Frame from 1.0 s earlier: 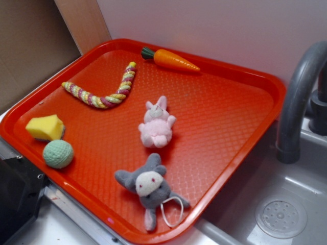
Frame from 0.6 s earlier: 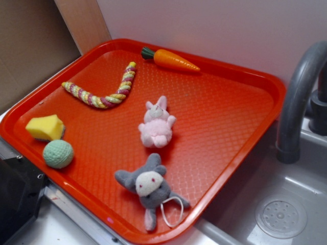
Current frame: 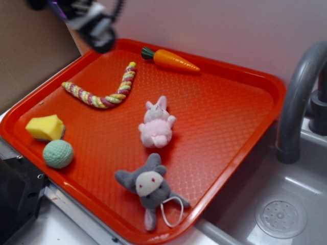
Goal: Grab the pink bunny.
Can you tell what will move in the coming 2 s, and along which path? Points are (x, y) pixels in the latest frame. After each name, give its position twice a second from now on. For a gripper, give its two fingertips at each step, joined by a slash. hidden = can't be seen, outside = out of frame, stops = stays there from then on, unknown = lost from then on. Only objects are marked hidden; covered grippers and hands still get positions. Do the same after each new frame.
pink plush bunny: (156, 124) (156, 124) (156, 124) (152, 125) (144, 119)
robot's right gripper: (86, 18)/(109, 42) (135, 70)/(169, 89) (149, 104)/(185, 120) (157, 117)/(189, 132) (154, 122)/(175, 135)

